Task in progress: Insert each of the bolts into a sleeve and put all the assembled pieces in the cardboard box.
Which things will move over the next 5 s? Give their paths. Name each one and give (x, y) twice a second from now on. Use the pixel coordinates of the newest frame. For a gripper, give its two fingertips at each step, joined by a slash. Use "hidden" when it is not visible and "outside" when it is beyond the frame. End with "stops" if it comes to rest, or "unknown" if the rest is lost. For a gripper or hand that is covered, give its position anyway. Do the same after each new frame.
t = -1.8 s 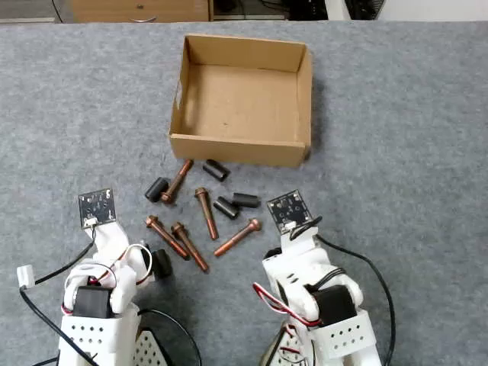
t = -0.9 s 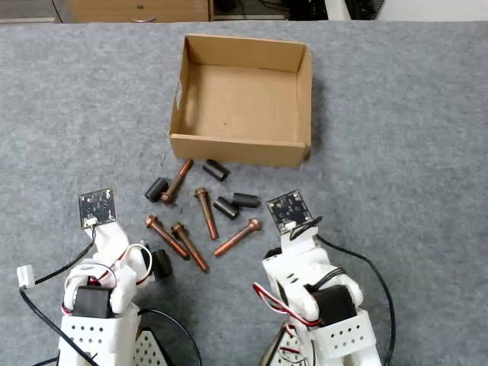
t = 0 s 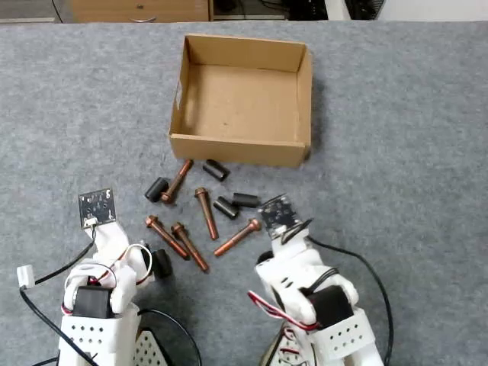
left gripper: (134, 258)/(140, 258) (122, 213)/(129, 213) (97, 216)/(103, 213) (91, 228)/(96, 224) (103, 246)/(109, 242) stops
right gripper: (264, 256)/(270, 252) (271, 202)/(278, 200) (347, 86)/(355, 85) (334, 25)/(342, 24) (247, 89)/(252, 84) (246, 158)/(249, 147) (248, 194)/(249, 180) (247, 208)/(248, 192) (246, 218)/(247, 200) (243, 212)/(245, 193) (244, 201)/(246, 182)

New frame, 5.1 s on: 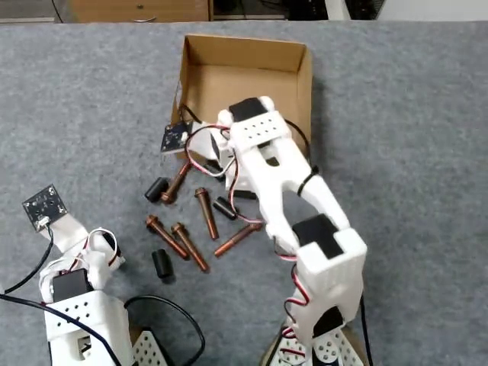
black cylindrical sleeve: hidden hidden hidden hidden hidden hidden hidden (360, 178) (354, 201) (352, 212) (351, 215)
left gripper: (104, 247)/(110, 244) (104, 247)/(110, 244) (104, 247)/(110, 244) (104, 247)/(110, 244) (104, 247)/(110, 244) (104, 247)/(110, 244) (103, 245)/(109, 242) (115, 213)/(122, 209) (178, 197)/(186, 194) (202, 204)/(217, 200) (196, 204)/(216, 198)
right gripper: (244, 198)/(246, 179) (248, 202)/(251, 185) (247, 206)/(250, 188) (245, 207)/(247, 190) (243, 207)/(245, 193) (252, 179)/(255, 165) (319, 140)/(331, 132) (347, 171)/(365, 172) (343, 202)/(365, 207) (340, 212)/(362, 217) (339, 214)/(360, 220)

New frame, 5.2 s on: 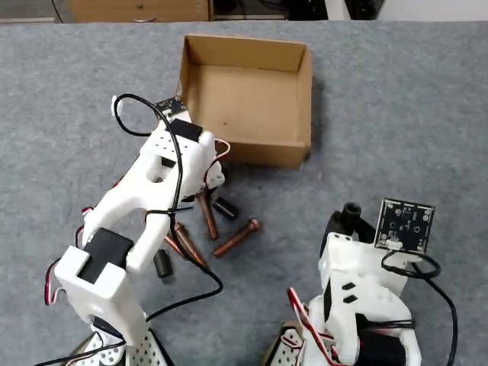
black cylindrical sleeve: (351, 215) (351, 215) (351, 215) (351, 215) (351, 215) (332, 198) (266, 191) (218, 204) (201, 213) (192, 212) (193, 214)
copper bolt: (207, 213) (207, 213) (205, 213) (207, 215) (192, 194) (183, 161) (163, 183) (164, 173) (167, 161) (166, 166) (173, 178)
left gripper: (190, 201)/(211, 194) (193, 206)/(213, 200) (196, 208)/(214, 202) (199, 207)/(209, 204) (185, 186)/(194, 183) (175, 151)/(185, 148) (152, 171)/(166, 169) (151, 161)/(167, 158) (153, 149)/(168, 145) (152, 155)/(166, 150) (159, 165)/(173, 161)
right gripper: (339, 214)/(360, 220) (339, 214)/(360, 220) (339, 214)/(360, 220) (339, 214)/(360, 220) (339, 214)/(360, 220) (320, 198)/(342, 199) (256, 194)/(276, 189) (209, 209)/(227, 199) (192, 219)/(210, 208) (183, 218)/(201, 208) (184, 219)/(201, 209)

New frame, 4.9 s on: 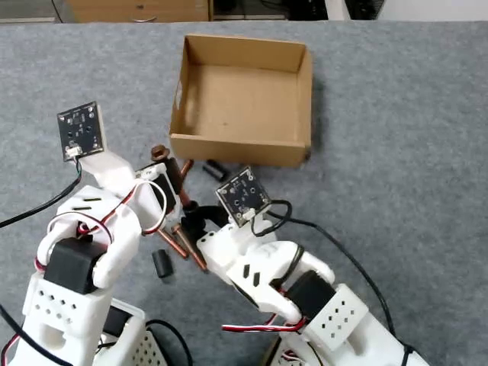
black cylindrical sleeve: (193, 213) (193, 214) (197, 228) (217, 200) (248, 144) (279, 87) hidden hidden hidden hidden hidden
copper bolt: (172, 176) (177, 186) (189, 217) (214, 199) (247, 149) (280, 99) (287, 98) (286, 111) hidden hidden hidden
left gripper: (158, 163)/(172, 159) (162, 175)/(178, 170) (171, 193)/(205, 187) (162, 205)/(196, 199) (140, 214)/(163, 208) (118, 222)/(129, 217) (119, 237)/(127, 233) stops
right gripper: (184, 219)/(201, 209) (184, 220)/(201, 210) (189, 234)/(206, 222) (209, 206)/(226, 196) (239, 150)/(258, 143) (269, 94)/(289, 91) (278, 93)/(295, 91) (279, 114)/(298, 111) (280, 124)/(304, 120) (278, 119)/(302, 115) (250, 152)/(269, 142)

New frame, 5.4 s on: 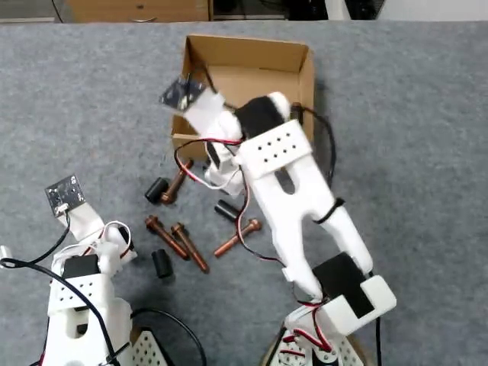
black cylindrical sleeve: (227, 210) (227, 210) (227, 210) (227, 210) hidden hidden hidden hidden (385, 154) (395, 189) (392, 202)
left gripper: (120, 241)/(128, 236) (120, 241)/(128, 236) (120, 241)/(128, 236) (120, 241)/(128, 236) (120, 241)/(128, 236) (120, 240)/(128, 235) (120, 235)/(127, 231) (119, 230)/(126, 227) (133, 228)/(141, 226) (196, 236)/(208, 241) (222, 237)/(237, 250)
right gripper: (227, 178)/(243, 164) (226, 198)/(239, 183) (227, 209)/(239, 191) (221, 217)/(233, 200) (224, 219)/(233, 204) (235, 212)/(245, 200) (281, 187)/(298, 180) (327, 162)/(350, 160) (370, 152)/(398, 155) (379, 185)/(410, 192) (376, 197)/(407, 204)

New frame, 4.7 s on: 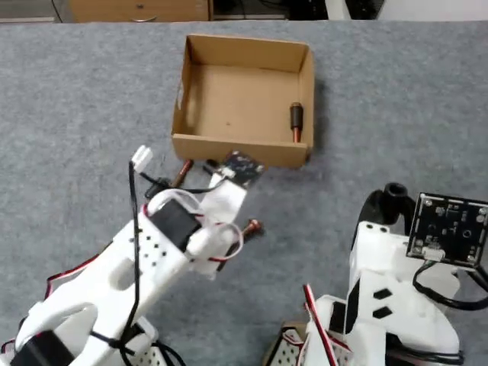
black cylindrical sleeve: (393, 199) (391, 203) (385, 205) (385, 204) (378, 201) (364, 198) (339, 197) (281, 207) (247, 204) (213, 211) (213, 208)
copper bolt: (238, 237) (238, 237) hidden (238, 237) (236, 227) (228, 207) (201, 181) (168, 204) (176, 181) (196, 160) (183, 162)
left gripper: (219, 239)/(233, 249) (225, 236)/(240, 251) (234, 234)/(249, 250) (242, 226)/(256, 241) (240, 217)/(249, 225) (231, 194)/(240, 201) (194, 168)/(207, 169) (155, 185)/(172, 185) (161, 166)/(179, 165) (181, 144)/(199, 143) (168, 148)/(185, 145)
right gripper: (377, 194)/(409, 201) (375, 198)/(405, 206) (370, 201)/(399, 207) (369, 200)/(398, 207) (363, 198)/(391, 203) (350, 196)/(377, 200) (326, 198)/(351, 198) (271, 211)/(292, 202) (236, 207)/(258, 198) (204, 216)/(223, 204) (202, 211)/(221, 201)

